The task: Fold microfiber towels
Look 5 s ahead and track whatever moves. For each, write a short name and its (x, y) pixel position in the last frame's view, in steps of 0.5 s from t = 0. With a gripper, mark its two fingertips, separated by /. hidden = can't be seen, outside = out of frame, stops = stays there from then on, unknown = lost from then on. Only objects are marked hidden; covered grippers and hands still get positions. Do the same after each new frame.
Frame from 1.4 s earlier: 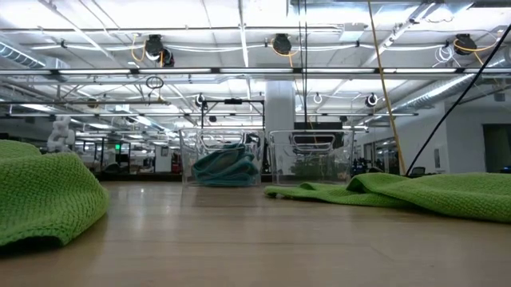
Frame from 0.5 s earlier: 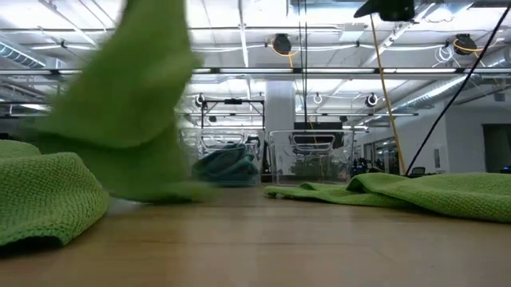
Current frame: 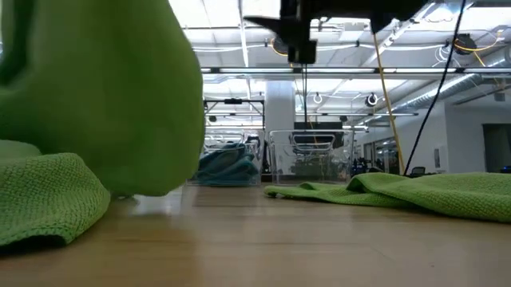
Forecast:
green microfiber towel: (97, 92) (94, 97) (91, 103) (88, 108) (88, 108) (88, 108) (92, 112) (104, 118) (116, 125) (128, 132) (129, 132)
robot's left gripper: outside outside outside outside outside outside outside (85, 23)/outside outside outside/(42, 94) (29, 165)/(72, 153)
robot's right gripper: outside/(245, 16) outside/(212, 20) outside/(141, 18) outside/(93, 18) outside/(89, 18) outside (121, 4)/(121, 4) (176, 3)/(176, 3) (205, 18)/(205, 18) (221, 32)/(221, 32) (232, 31)/(232, 31)

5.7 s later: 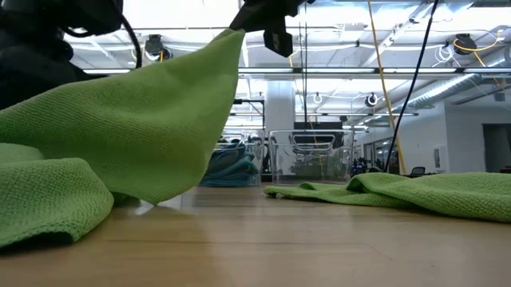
green microfiber towel: (132, 132) (142, 134) (156, 137) (162, 141) (173, 144) (177, 145) (181, 147) (184, 147) (187, 146) (209, 125) (222, 71)
robot's left gripper: outside (5, 128)/(18, 130) (104, 116)/(125, 99) (97, 174)/(110, 181) (80, 136)/(83, 136) (106, 139)/(115, 131) (102, 186)/(125, 180) (107, 183)/(120, 182) (128, 166)/(129, 166) (158, 61)/(158, 61) outside
robot's right gripper: (234, 31)/(234, 31) (257, 34)/(257, 34) (270, 40)/(270, 40) (267, 41)/(267, 41) (273, 41)/(273, 41) (272, 40)/(272, 40) (271, 39)/(271, 40) (273, 39)/(273, 39) (274, 39)/(274, 39) (282, 8)/(282, 8) outside

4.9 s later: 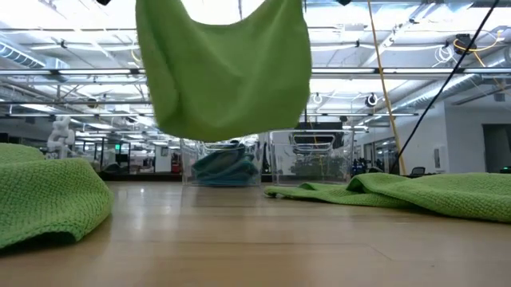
green microfiber towel: (225, 68) (211, 84) (220, 115) (263, 132) (275, 134) (276, 134) (276, 134) (278, 134) (277, 133) (268, 129) (236, 116)
robot's left gripper: outside outside (130, 29)/(130, 24) (120, 60)/(119, 53) (152, 96)/(154, 82) (180, 162)/(179, 168) (182, 176)/(183, 185) (186, 177)/(192, 185) (181, 180)/(186, 186) (182, 173)/(183, 173) (177, 55)/(177, 55)

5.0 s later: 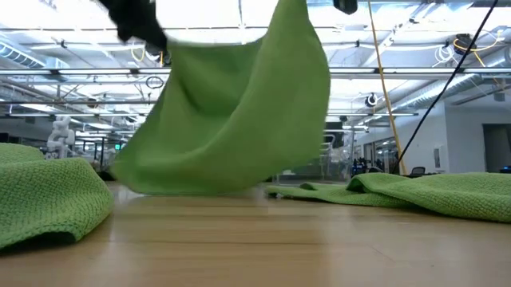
green microfiber towel: (236, 116) (238, 70) (225, 116) (228, 112) (230, 109) (241, 112) (244, 102) (249, 95) (248, 99) (244, 106) (263, 138)
robot's left gripper: (177, 55)/(177, 55) outside (130, 33)/(130, 33) outside (37, 7)/(36, 7) outside outside (162, 6)/(162, 6) (98, 65)/(98, 65) (42, 56)/(42, 55) (51, 53)/(51, 52)
robot's right gripper: outside outside (308, 3)/(308, 3) outside outside (455, 9)/(455, 9) outside (340, 4)/(340, 4) (356, 15)/(356, 15) (406, 27)/(406, 27) (428, 61)/(428, 61)

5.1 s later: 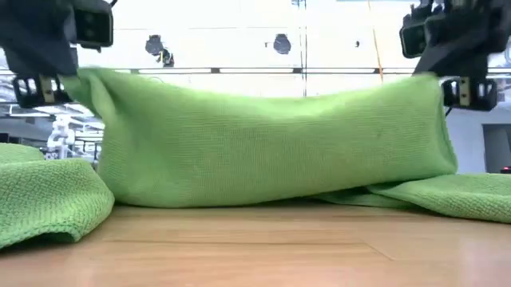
green microfiber towel: (267, 145) (267, 162) (264, 171) (263, 185) stops
robot's left gripper: (71, 81)/(71, 80) (99, 142)/(99, 141) (103, 157)/(103, 157) (108, 160)/(115, 154) (130, 123)/(141, 106) (201, 62)/(212, 39) (310, 35)/(330, 10) (327, 39)/(349, 13) (326, 39)/(348, 14) stops
robot's right gripper: (416, 77)/(416, 77) (387, 117)/(387, 117) (375, 138)/(375, 138) (363, 130)/(371, 139) (385, 126)/(402, 144) (415, 134)/(435, 152) (424, 166)/(444, 187) (413, 150)/(433, 173) (408, 138)/(438, 175) (407, 144)/(438, 180) (385, 142)/(415, 182)

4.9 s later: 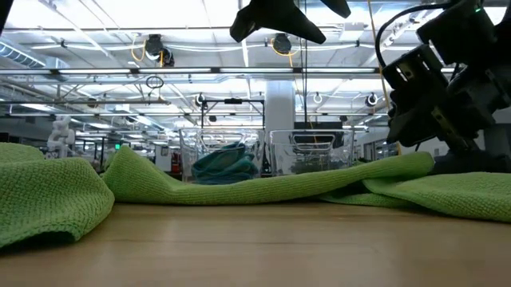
green microfiber towel: (263, 184) (262, 179) (261, 174) (259, 170) (261, 169) (268, 159) (275, 149) (278, 147) (278, 149) (277, 152) (273, 140)
robot's left gripper: (324, 40)/(347, 17) (325, 50)/(348, 28) (329, 66)/(352, 53) (352, 99)/(379, 92) (335, 115)/(354, 113) (343, 123)/(344, 123) (357, 83)/(357, 83) (359, 77)/(359, 77) (356, 82)/(357, 82) (355, 83)/(356, 83) (346, 72)/(346, 72)
robot's right gripper: (388, 143)/(418, 183) (381, 152)/(399, 176) (373, 138)/(375, 140) (345, 112)/(345, 112) (340, 107)/(341, 107) (336, 95)/(352, 120) (414, 51)/(404, 105) (427, 91)/(384, 117) (431, 136)/(381, 142) (384, 155)/(353, 149) (381, 134)/(380, 134)

